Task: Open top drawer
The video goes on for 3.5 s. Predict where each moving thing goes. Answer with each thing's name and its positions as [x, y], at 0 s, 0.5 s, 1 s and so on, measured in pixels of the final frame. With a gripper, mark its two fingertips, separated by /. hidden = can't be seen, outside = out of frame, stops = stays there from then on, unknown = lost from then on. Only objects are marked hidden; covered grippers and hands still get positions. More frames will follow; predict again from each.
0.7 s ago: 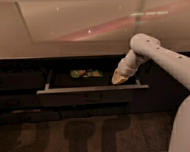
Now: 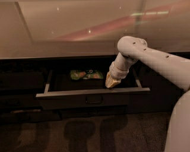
gray drawer with black handle: [93, 80] [93, 84] [93, 88] [94, 95] [94, 102] [95, 107] [95, 108] [95, 109]
green chip bag: [86, 73] [86, 76] [85, 80] [86, 86] [86, 91] [86, 95] [86, 96] [84, 96]
robot gripper: [107, 86]/[108, 88] [107, 92]/[109, 94] [107, 99]/[109, 100] [108, 105]/[110, 106] [109, 111]/[111, 113] [109, 116]/[111, 117] [107, 111]/[115, 120] [104, 103]/[120, 125]

